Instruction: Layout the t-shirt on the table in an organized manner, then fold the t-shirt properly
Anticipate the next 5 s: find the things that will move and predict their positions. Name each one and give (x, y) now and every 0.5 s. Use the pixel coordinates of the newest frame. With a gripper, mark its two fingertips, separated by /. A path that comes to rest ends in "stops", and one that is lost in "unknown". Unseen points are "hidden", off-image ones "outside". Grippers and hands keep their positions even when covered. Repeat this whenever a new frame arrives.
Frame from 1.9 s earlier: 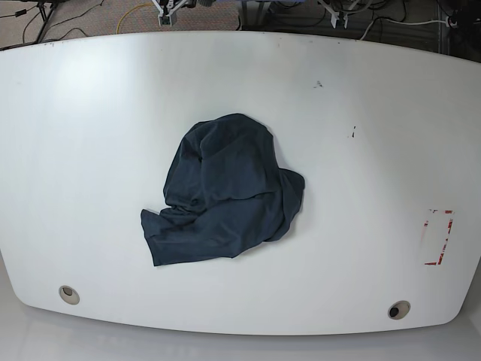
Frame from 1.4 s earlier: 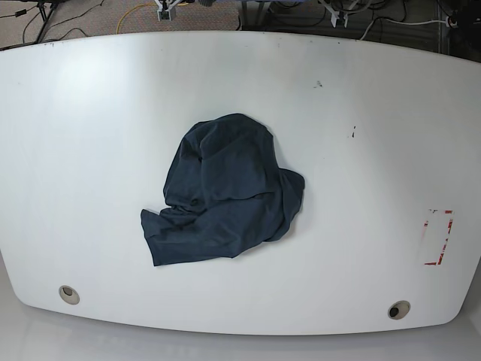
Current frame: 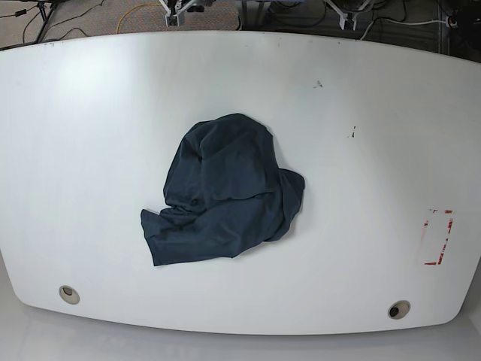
robot's left gripper: (341, 11)/(335, 10) (349, 9)/(343, 9) outside outside (397, 29)/(389, 27) (406, 81)/(382, 76) (419, 120)/(390, 116) (445, 137)/(415, 135) (454, 135)/(425, 135) (456, 131)/(427, 132) (454, 127)/(426, 128)
robot's right gripper: (199, 10)/(192, 9) outside outside outside (174, 14)/(164, 15) (168, 71)/(153, 73) (175, 125)/(147, 132) (233, 141)/(210, 162) (268, 120)/(255, 147) (266, 124)/(255, 149) (269, 127)/(262, 140)

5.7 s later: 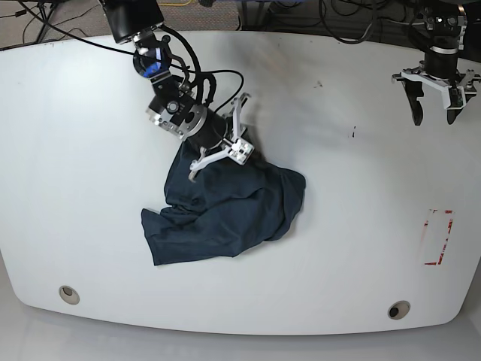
dark blue t-shirt: (223, 201) (224, 220) (225, 240) (225, 252) (223, 254) (220, 255) (215, 257) (208, 260) (215, 257) (252, 301) (208, 293)
robot's left gripper: (449, 125)/(420, 126) (387, 135)/(358, 126) (340, 164)/(311, 152) (285, 163)/(261, 147) (245, 170)/(223, 155) (214, 175)/(194, 161) (224, 173)/(223, 173) (291, 183)/(291, 183) (368, 231)/(367, 230) (444, 304)/(443, 304) (460, 288)/(459, 288)
robot's right gripper: (252, 162)/(250, 164) (242, 238)/(239, 241) (216, 346)/(213, 349) outside outside outside outside outside outside outside outside

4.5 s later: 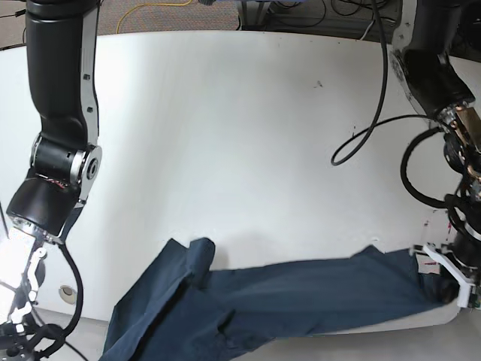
dark blue t-shirt: (252, 301) (208, 293) (182, 269) (179, 262) (179, 260) (179, 260) (177, 259) stops
robot's left gripper: (444, 304)/(443, 304) (460, 288)/(459, 288) (432, 201)/(431, 201) (399, 190)/(395, 189) (396, 248)/(363, 248) (381, 247)/(350, 248) (384, 240)/(351, 239) (394, 240)/(359, 236) (406, 221)/(370, 214) (407, 199)/(370, 190) (407, 192)/(370, 182)
robot's right gripper: outside outside (65, 233)/(63, 233) (87, 184)/(85, 184) (88, 189)/(85, 190) (91, 185)/(89, 185) (92, 185)/(60, 188) (142, 214)/(95, 226) (187, 261)/(148, 266) (207, 251)/(174, 249) (216, 237)/(183, 238)

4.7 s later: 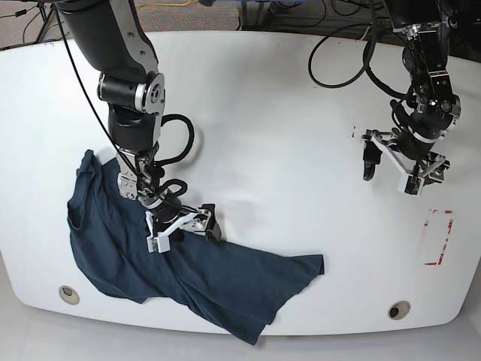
dark blue t-shirt: (176, 257) (177, 256) (177, 255) (178, 254) (178, 254) (178, 254) (181, 252) (190, 244) (213, 203) (232, 166) (237, 157)
robot's left gripper: (407, 193)/(370, 184) (407, 192)/(370, 182) (407, 192)/(370, 182) (406, 192)/(370, 182) (405, 193)/(368, 183) (405, 192)/(368, 182) (405, 192)/(368, 182) (405, 192)/(368, 182) (406, 193)/(369, 183) (410, 198)/(373, 193) (408, 197)/(373, 195)
robot's right gripper: (212, 244)/(180, 241) (213, 235)/(189, 236) (219, 212)/(200, 217) (228, 189)/(208, 201) (178, 238)/(157, 245) (173, 239)/(143, 240) (179, 234)/(167, 236) (195, 226)/(193, 226) (227, 168)/(225, 169) (236, 115)/(235, 117) (244, 101)/(232, 118)

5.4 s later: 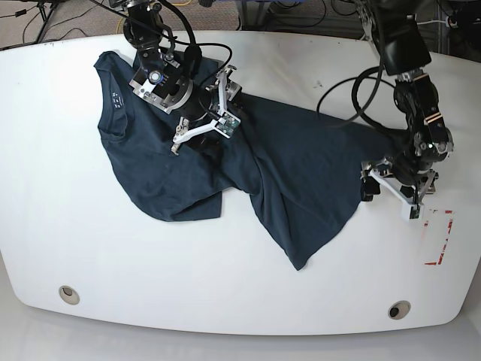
dark blue t-shirt: (240, 151) (240, 150) (240, 149) (240, 149) (244, 146) (249, 142) (256, 140) (262, 138) stops
robot's left gripper: (400, 201)/(367, 202) (367, 210)/(336, 209) (357, 219)/(327, 218) (341, 215)/(339, 215) (351, 204)/(350, 203) (369, 190)/(368, 189) (387, 172)/(385, 172) (392, 177)/(390, 176) (393, 178)/(392, 177) (414, 176)/(382, 168) (412, 216)/(382, 214)
robot's right gripper: (245, 120)/(226, 144) (236, 131)/(216, 156) (183, 158)/(158, 177) (132, 186)/(106, 193) (149, 171)/(125, 175) (138, 173)/(115, 177) (134, 177)/(111, 181) (146, 177)/(123, 179) (164, 180)/(143, 182) (154, 179)/(153, 180) (155, 179)/(153, 180)

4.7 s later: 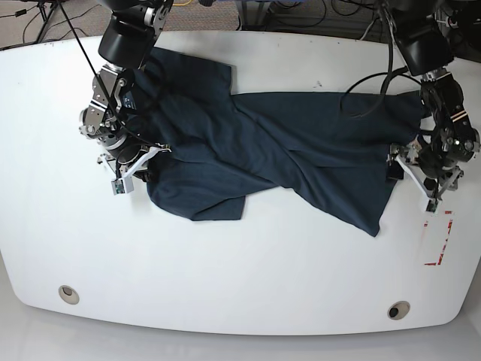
dark blue t-shirt: (264, 138) (264, 138) (264, 137) (263, 136) (262, 136) (261, 172) (258, 218) (271, 274) (269, 298) (265, 307) (268, 311)
robot's left gripper: (422, 192)/(390, 186) (402, 220)/(374, 220) (389, 223)/(363, 227) (364, 222)/(363, 222) (362, 214)/(361, 214) (386, 231)/(385, 230) (433, 273)/(432, 273) (468, 327)/(467, 327) outside outside outside
robot's right gripper: (154, 179)/(153, 179) (155, 179)/(153, 180) (155, 179)/(154, 179) (155, 179)/(154, 179) (147, 177)/(147, 177) (140, 202)/(139, 202) (118, 243)/(117, 244) (87, 314)/(86, 315) outside outside outside

